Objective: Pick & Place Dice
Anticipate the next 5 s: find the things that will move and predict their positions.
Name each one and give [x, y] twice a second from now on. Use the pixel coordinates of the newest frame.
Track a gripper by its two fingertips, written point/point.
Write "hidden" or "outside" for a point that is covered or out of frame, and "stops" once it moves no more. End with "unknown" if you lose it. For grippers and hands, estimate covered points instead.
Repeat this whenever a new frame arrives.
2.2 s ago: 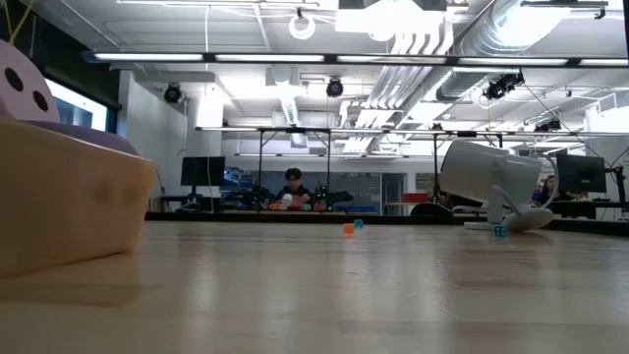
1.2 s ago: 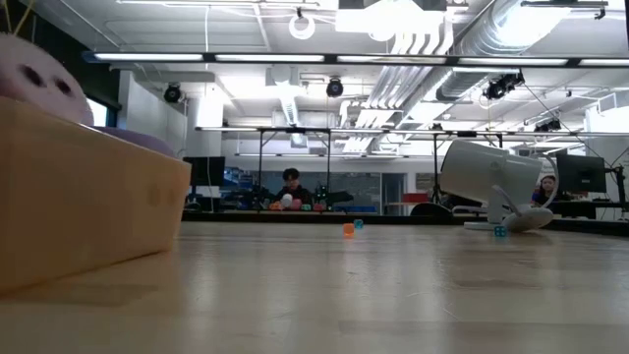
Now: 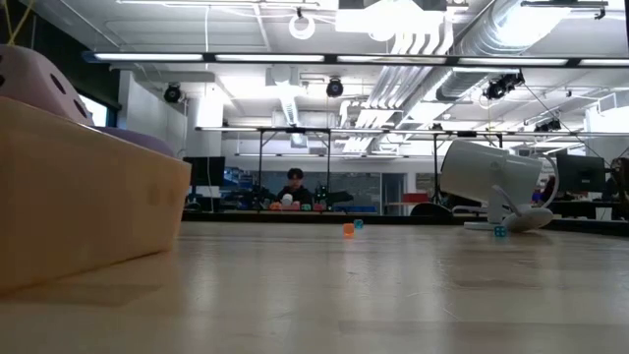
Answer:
translucent orange bin: [77, 197] [77, 197] [77, 197] [77, 197] [77, 197] [79, 197] [79, 197] [76, 196] [63, 195] [50, 194] [44, 194]
large purple die: [120, 187] [120, 187] [120, 187] [120, 187] [121, 187] [123, 187] [123, 187] [116, 186] [82, 180] [49, 175] [35, 173]
robot's left gripper: outside outside outside outside outside outside outside [117, 60]/[82, 59] [85, 99]/[22, 78] [50, 74]/outside [55, 66]/outside

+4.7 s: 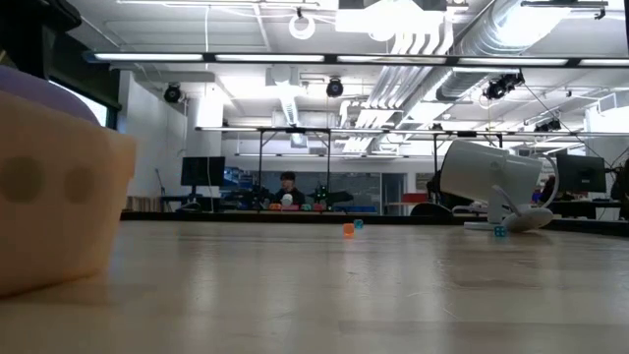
translucent orange bin: [44, 194] [44, 194] [44, 194] [47, 194] [50, 194] [56, 193] [67, 190] [79, 187] [118, 197] [129, 199] [145, 196]
large pink die: hidden hidden hidden hidden hidden hidden hidden hidden [12, 93] [35, 105] hidden
large purple die: [35, 173] [35, 173] [35, 173] [37, 173] [42, 173] [55, 173] [81, 169] [106, 165] hidden hidden hidden
large red die: hidden hidden hidden hidden hidden hidden hidden hidden hidden [15, 157] [65, 157]
robot's left gripper: [42, 70]/outside [36, 41]/outside outside outside outside outside outside outside outside outside outside
robot's right gripper: outside outside outside outside outside outside outside outside [81, 170]/[138, 191] [125, 184]/[168, 193] [199, 147]/[231, 148]

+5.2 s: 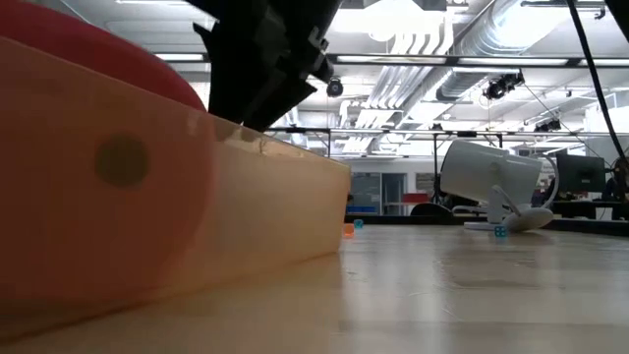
translucent orange bin: [152, 195] [152, 195] [151, 195] [149, 195] [145, 195] [132, 198] stops
large pink die: hidden hidden hidden [118, 152] [113, 153] [80, 150] [78, 165] [83, 171] [94, 173] [86, 172] [86, 176]
large red die: [90, 157] [90, 157] [81, 159] [69, 160] [56, 164] [24, 171] [22, 176] [25, 177] [33, 177] stops
robot's left gripper: outside outside [153, 93]/[27, 45] [152, 132]/[11, 88] [144, 130]/outside [143, 14]/outside [149, 111]/[50, 93] [148, 146]/[55, 127] [155, 193]/[69, 193] [173, 82]/[72, 36] [163, 110]/[107, 94]
robot's right gripper: [215, 144]/[245, 141] [207, 60]/[242, 68] outside/[221, 22] outside/[220, 22] outside/[219, 22] outside/[219, 23] outside/[218, 22] outside/[217, 21] outside/[213, 20] stops

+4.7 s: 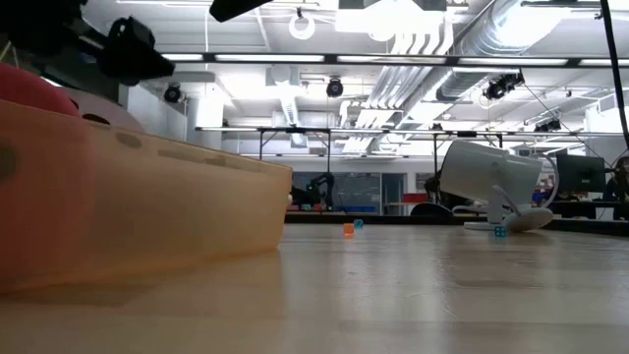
large pink die: [81, 172] [90, 179] [100, 183] [82, 188] [71, 190] stops
large red die: [25, 177] [37, 179] [37, 179] [18, 181] [6, 183] stops
robot's left gripper: [174, 56]/[76, 2] [163, 123]/[107, 111] [187, 176]/[132, 170] [186, 127]/[109, 107] [152, 33]/outside outside outside outside outside outside outside
robot's right gripper: outside/[213, 21] outside/[209, 24] outside/[203, 31] [155, 2]/[206, 33] outside outside outside outside/[306, 64] outside outside outside

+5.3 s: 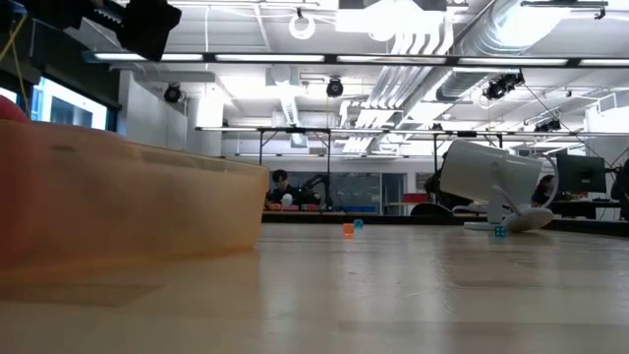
small teal die: hidden hidden hidden hidden [588, 217] [275, 102] [191, 98] [191, 122] [198, 130] hidden hidden
robot's right gripper: outside outside outside outside outside [246, 81]/[256, 84] [180, 117]/[193, 120] [160, 110]/[203, 125] [125, 100]/[188, 131] [179, 132]/[232, 150] [338, 159]/[364, 147]

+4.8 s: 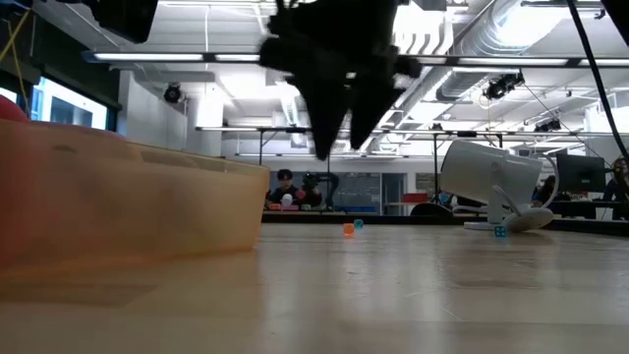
robot's left gripper: outside outside outside outside outside outside outside [227, 30]/outside [233, 4]/outside stops
robot's right gripper: [324, 158]/[353, 149] [333, 174]/[354, 160] [348, 219]/[368, 200] [380, 120]/[405, 120] [354, 156]/[374, 160] [340, 161]/[358, 168] [341, 196]/[362, 202] [345, 205]/[368, 210] [341, 211]/[363, 215] [341, 209]/[357, 213] [334, 226]/[348, 230]

